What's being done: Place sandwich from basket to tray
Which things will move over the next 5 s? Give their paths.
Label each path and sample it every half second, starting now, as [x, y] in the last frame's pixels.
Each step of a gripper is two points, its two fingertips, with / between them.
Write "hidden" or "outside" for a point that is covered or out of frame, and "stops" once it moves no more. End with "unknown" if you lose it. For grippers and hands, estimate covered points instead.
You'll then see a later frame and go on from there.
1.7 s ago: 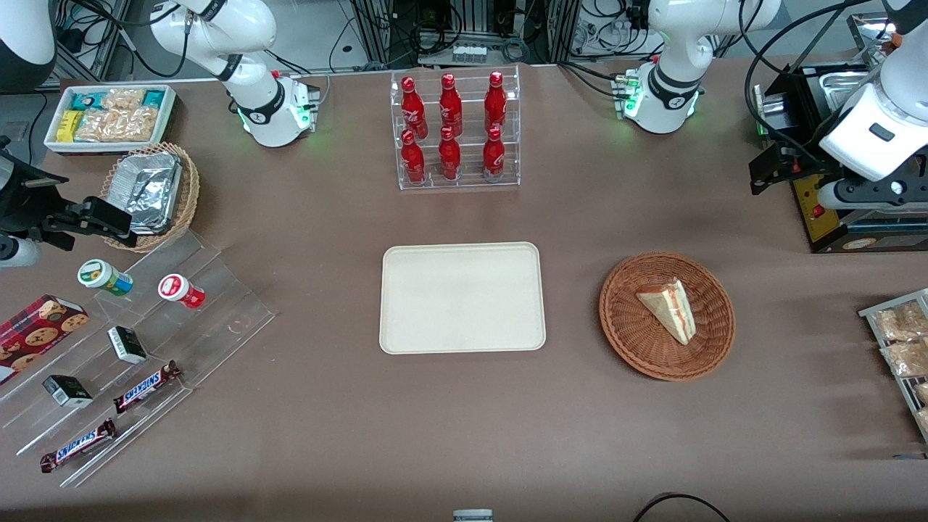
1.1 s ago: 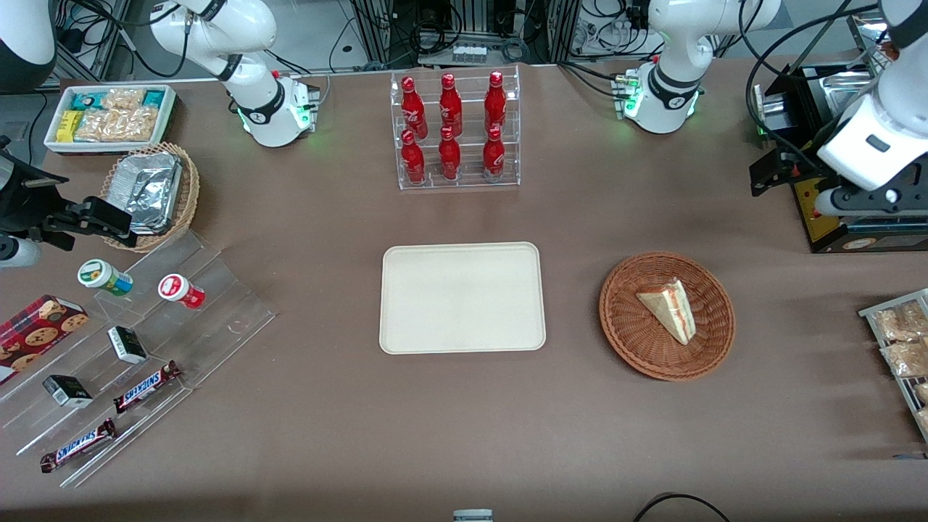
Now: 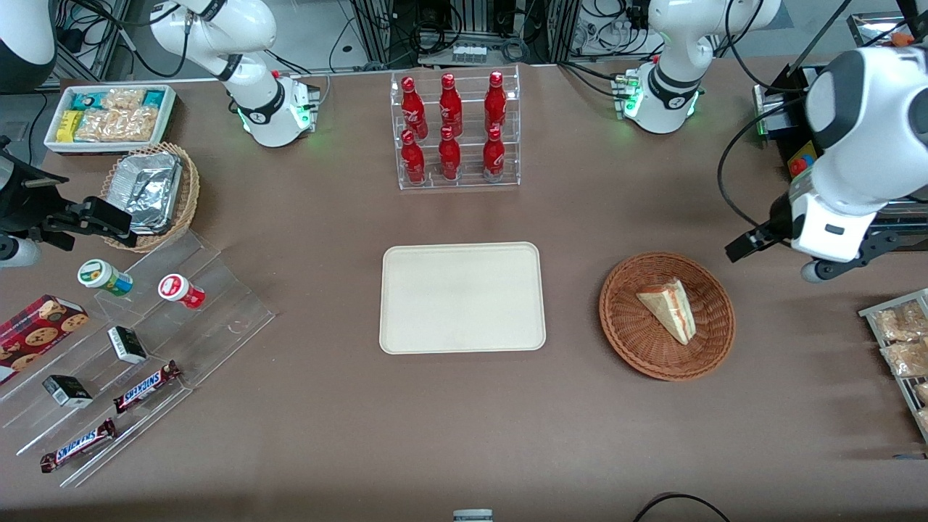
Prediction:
triangular sandwich: [668, 309] [668, 309] [668, 309] [668, 309] [668, 309] [668, 309] [668, 309] [670, 308] [675, 307] [688, 298] [658, 284]
gripper: [732, 257]/[775, 236] [704, 273]/[741, 250] [681, 278]/[717, 257] [666, 285]/[702, 266] [661, 297]/[696, 279] [659, 304]/[692, 286] [656, 307]/[683, 291] [663, 303]/[670, 298] [674, 298]/[679, 294] [689, 286]/[696, 283] [658, 265]/[665, 265]

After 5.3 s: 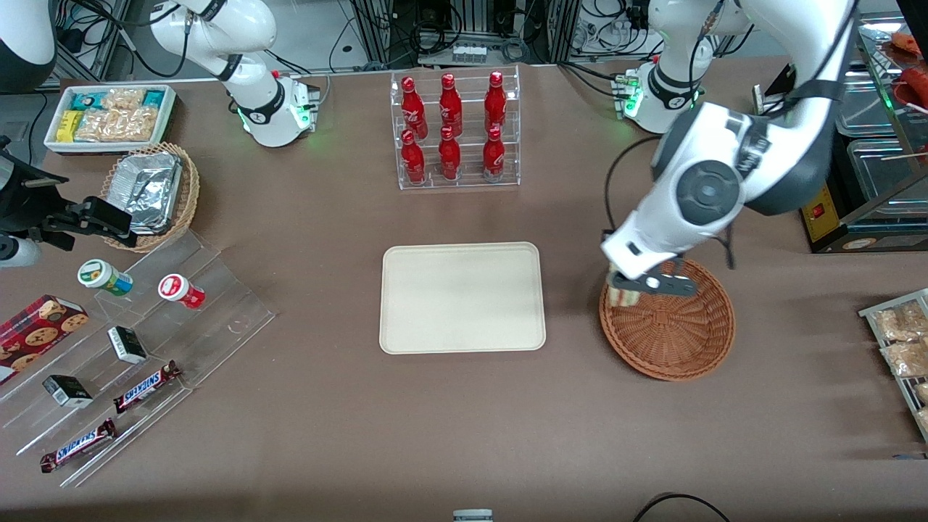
triangular sandwich: [626, 278] [558, 264] [534, 278] [512, 293] [503, 297] [497, 298] stops
gripper: [626, 251]/[633, 252] [566, 238]/[573, 239] [536, 253]/[543, 254] [509, 276]/[516, 276] [502, 280]/[509, 281] [496, 283]/[503, 284] [495, 286]/[502, 286] [486, 285]/[510, 287] [478, 286]/[517, 289] [478, 291]/[519, 290] [497, 292]/[542, 287]

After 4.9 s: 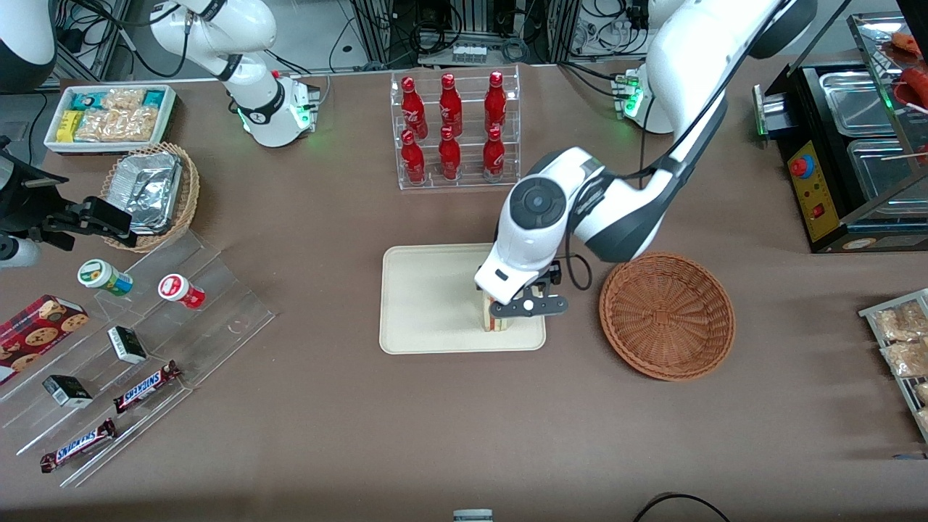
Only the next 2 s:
gripper: [493, 291]/[538, 288] [551, 293]/[601, 286] [643, 289]/[698, 279] [721, 263]/[781, 254] [775, 221]/[839, 217]

